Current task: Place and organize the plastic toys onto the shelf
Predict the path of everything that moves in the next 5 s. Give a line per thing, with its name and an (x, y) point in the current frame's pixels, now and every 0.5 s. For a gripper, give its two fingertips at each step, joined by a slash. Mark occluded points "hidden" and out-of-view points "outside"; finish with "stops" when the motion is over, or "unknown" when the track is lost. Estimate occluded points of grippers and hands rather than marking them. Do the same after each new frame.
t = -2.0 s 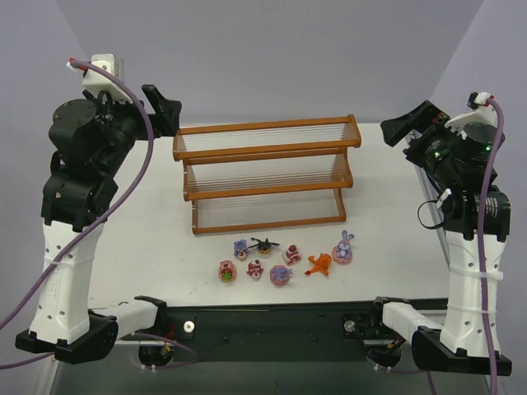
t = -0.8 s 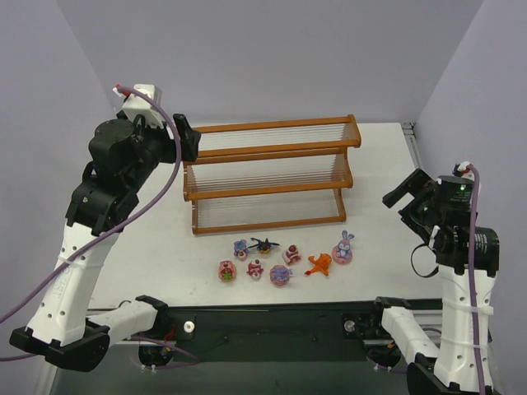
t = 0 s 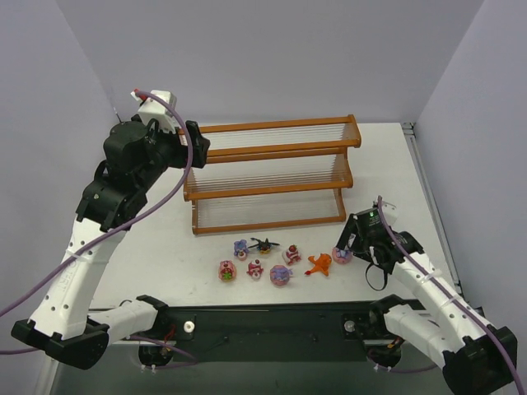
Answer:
upright purple bunny on pink base: (343, 249) (343, 249) (343, 249) (344, 246) (347, 238) (347, 231) (346, 219) (343, 193) (337, 177) (331, 174) hidden
robot's left gripper: (175, 137)/(208, 142) (174, 137)/(208, 142) (174, 137)/(208, 142) (174, 137)/(208, 142) (175, 139)/(208, 143) (174, 145)/(208, 148) (173, 157)/(206, 159) (173, 159)/(206, 160) stops
robot's right gripper: (341, 244)/(365, 255) (332, 245)/(353, 254) (335, 248)/(351, 255) (340, 248)/(351, 254) (341, 229)/(353, 235) (343, 228)/(354, 233) (340, 218)/(352, 223) (339, 189)/(352, 192) (331, 181)/(344, 182) (319, 178)/(332, 179) (312, 178)/(325, 178)

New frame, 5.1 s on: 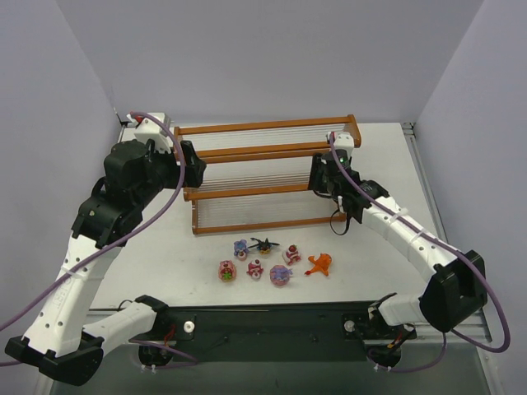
robot's left gripper: (172, 162)/(204, 164) (171, 163)/(203, 164) (170, 163)/(203, 164) (169, 163)/(202, 164) (169, 163)/(202, 164) (167, 164)/(200, 165) (179, 189)/(209, 191) (215, 238)/(241, 239) (209, 228)/(235, 229) (204, 223)/(230, 227) (201, 218)/(228, 222)
robot's right gripper: (312, 177)/(325, 177) (312, 169)/(324, 170) (309, 167)/(321, 168) (309, 164)/(321, 165) (305, 166)/(326, 168) (311, 165)/(337, 169) (299, 203)/(323, 205) (281, 237)/(304, 235) (264, 282)/(293, 275) (265, 279)/(287, 278) (271, 276)/(290, 277)

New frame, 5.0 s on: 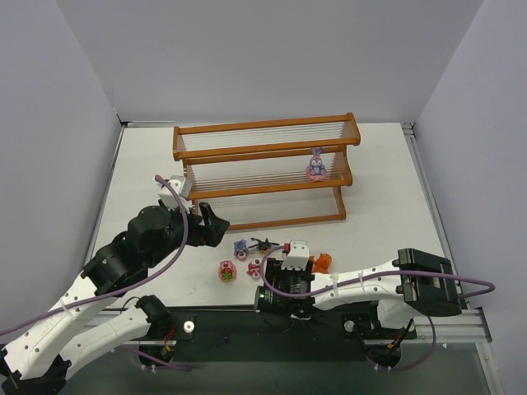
reclining purple bunny on pink base: hidden hidden (273, 261) (287, 214) hidden hidden hidden hidden hidden hidden hidden
robot's left gripper: (201, 218)/(228, 222) (200, 216)/(228, 221) (193, 213)/(222, 216) (178, 211)/(208, 211) (172, 212)/(202, 212) (170, 214)/(201, 213) (169, 214)/(200, 213) (169, 214)/(200, 213) (169, 214)/(200, 213) (168, 216)/(199, 215) (183, 225)/(212, 222)
robot's right gripper: (271, 276)/(290, 277) (275, 272)/(282, 272) (269, 262)/(279, 262) (284, 204)/(294, 206) (268, 191)/(277, 191) (262, 179)/(271, 179) (257, 174)/(266, 174) (261, 170)/(270, 171) (260, 171)/(271, 172) (254, 171)/(276, 173) (265, 190)/(289, 190)

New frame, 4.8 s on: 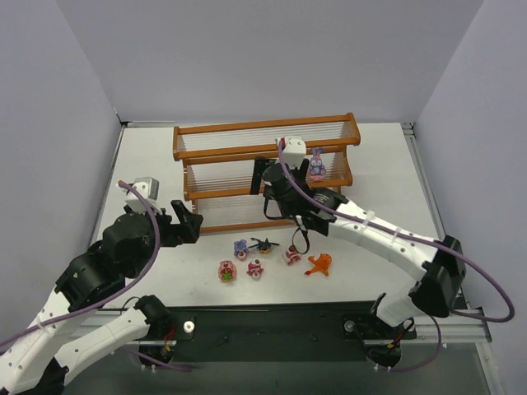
small purple bunny with cake: (240, 249) (240, 249) (240, 249) hidden hidden hidden hidden (224, 194) (221, 187) (220, 182) (219, 178)
robot's left gripper: (171, 218)/(202, 216) (211, 247)/(238, 247) (223, 251)/(246, 253) (230, 242)/(249, 242) (235, 242)/(249, 241) (234, 241)/(244, 241) (226, 217)/(236, 219) (218, 180)/(228, 183) (216, 175)/(226, 178) (214, 170)/(224, 172) (213, 168)/(223, 170)
robot's right gripper: (255, 177)/(280, 177) (293, 218)/(316, 221) (303, 218)/(325, 222) (311, 219)/(333, 224) (316, 219)/(338, 223) (319, 218)/(341, 223) (324, 216)/(345, 222) stops

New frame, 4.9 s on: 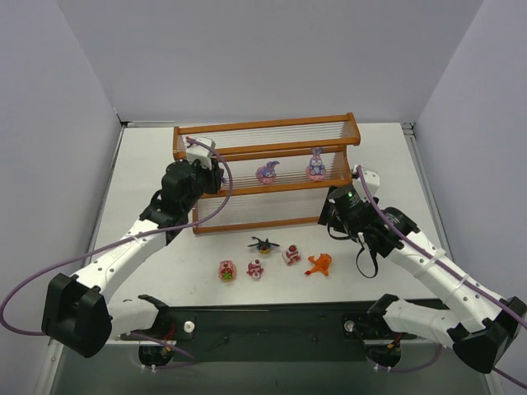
robot's left gripper: (213, 167)/(223, 170) (213, 166)/(223, 168) (212, 165)/(223, 168) (204, 169)/(227, 175) (191, 167)/(219, 173) (172, 188)/(201, 189) (169, 196)/(198, 197) (169, 198)/(198, 199) stops
robot's right gripper: (324, 215)/(345, 220) (324, 214)/(344, 220) (323, 214)/(344, 219) (323, 215)/(343, 220) (307, 220)/(331, 221) (280, 253)/(298, 246) (286, 258)/(298, 253) (285, 248)/(291, 246) (298, 236)/(306, 234) (308, 217)/(316, 217) (308, 211)/(315, 211)

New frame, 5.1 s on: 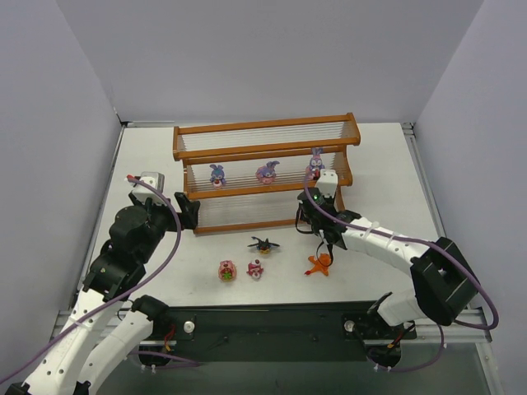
robot's left gripper: (170, 200)/(199, 202) (170, 201)/(199, 202) (169, 201)/(198, 202) (169, 202)/(198, 203) (170, 201)/(199, 202) (170, 201)/(199, 201) (170, 202)/(198, 202) (168, 205)/(196, 204) (169, 210)/(196, 210) stops
robot's right gripper: (308, 208)/(315, 208) (308, 205)/(316, 206) (306, 202)/(314, 203) (305, 201)/(313, 202) (309, 201)/(316, 202) (302, 201)/(320, 202) (304, 204)/(322, 205) (282, 228)/(300, 224) (243, 271)/(261, 263) (244, 272)/(256, 268) (246, 269)/(256, 265)

